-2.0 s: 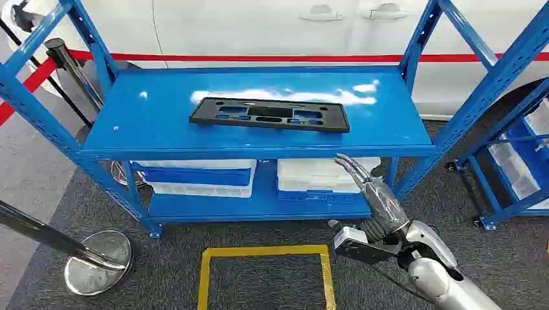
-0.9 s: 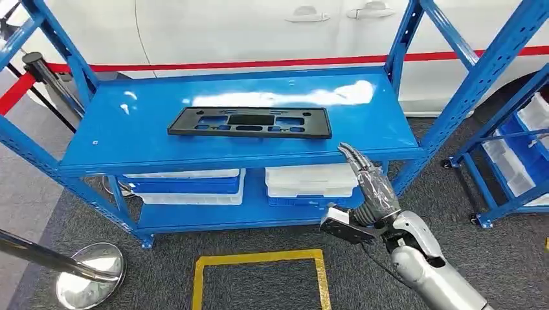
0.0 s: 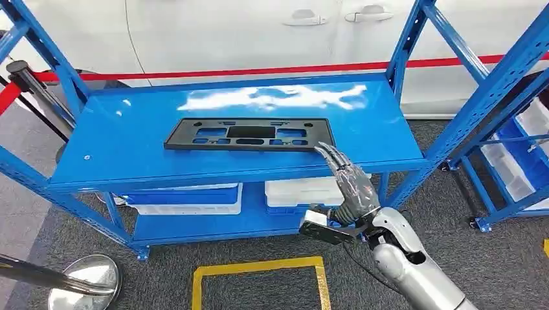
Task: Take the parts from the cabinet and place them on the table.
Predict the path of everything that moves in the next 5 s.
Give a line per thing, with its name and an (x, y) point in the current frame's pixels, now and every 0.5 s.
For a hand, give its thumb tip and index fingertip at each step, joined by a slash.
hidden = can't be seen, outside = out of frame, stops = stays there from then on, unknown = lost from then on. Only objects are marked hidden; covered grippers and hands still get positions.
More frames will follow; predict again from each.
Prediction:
black license plate holder: (250, 134) (265, 145) (256, 160) (266, 173) (259, 188) (263, 188) (265, 178) (254, 189) (243, 200) (234, 208) (227, 212)
right robot hand: (311, 207)/(315, 148) (299, 208)/(301, 150) (314, 199)/(319, 143) (320, 203)/(325, 150) (335, 211)/(329, 155) (337, 199)/(332, 174) (338, 195)/(331, 175) (344, 202)/(335, 180) (350, 210)/(339, 185) (351, 214)/(339, 188) (346, 212)/(334, 187)

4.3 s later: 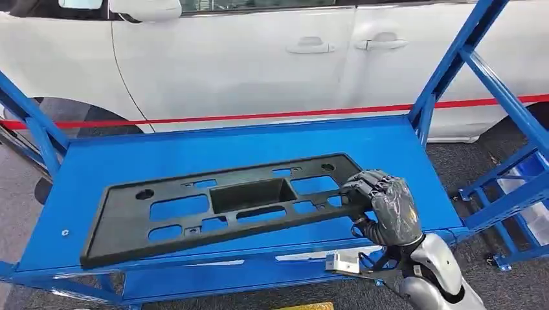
black license plate holder: (237, 206) (230, 211) (222, 215) (215, 219) (212, 212) (209, 200) (204, 193) (207, 188) (210, 183) (212, 179) (212, 177)
right robot hand: (353, 214)/(341, 188) (348, 213)/(336, 188) (343, 212)/(331, 187) (337, 211)/(326, 186) (334, 202)/(322, 181) (333, 194)/(320, 173) (331, 190)/(317, 169) (332, 187)/(319, 166) (332, 184)/(320, 163) (333, 182)/(321, 161) (331, 180)/(320, 159)

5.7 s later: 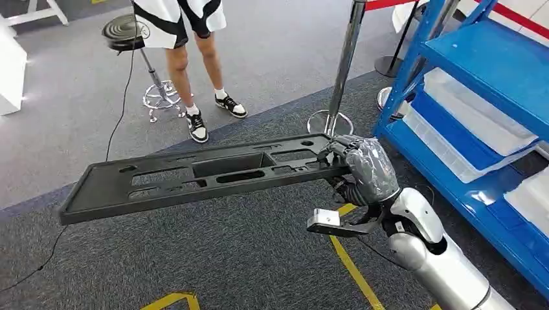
black license plate holder: (212, 174) (211, 172) (210, 170) (219, 144) (222, 120) (221, 119) (225, 106) (227, 109) (234, 106) (234, 108) (227, 107)
right robot hand: (329, 177)/(319, 156) (329, 176)/(319, 155) (329, 175)/(319, 154) (342, 152)/(332, 131) (349, 127)/(340, 105) (351, 120)/(342, 98) (354, 100)/(346, 79) (355, 89)/(348, 70) (351, 83)/(345, 67) (338, 82)/(331, 65) (328, 82)/(320, 63)

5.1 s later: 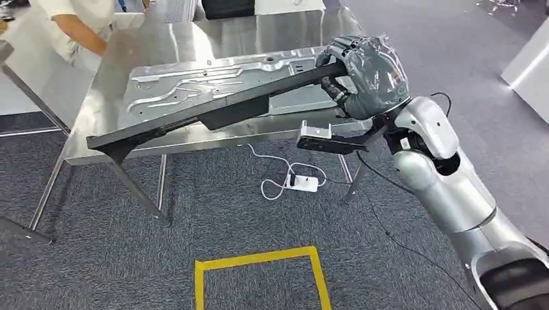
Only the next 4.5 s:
black license plate holder: (226, 106) (244, 97) (277, 78) (294, 76) (306, 84) (309, 95) (313, 111) (312, 136) stops
right robot hand: (326, 81)/(317, 63) (335, 68)/(327, 50) (359, 59)/(351, 39) (370, 62)/(364, 40) (378, 73)/(372, 49) (375, 86)/(373, 56) (366, 101)/(376, 52) (356, 98)/(375, 53) (352, 94)/(368, 53) (334, 94)/(348, 46)

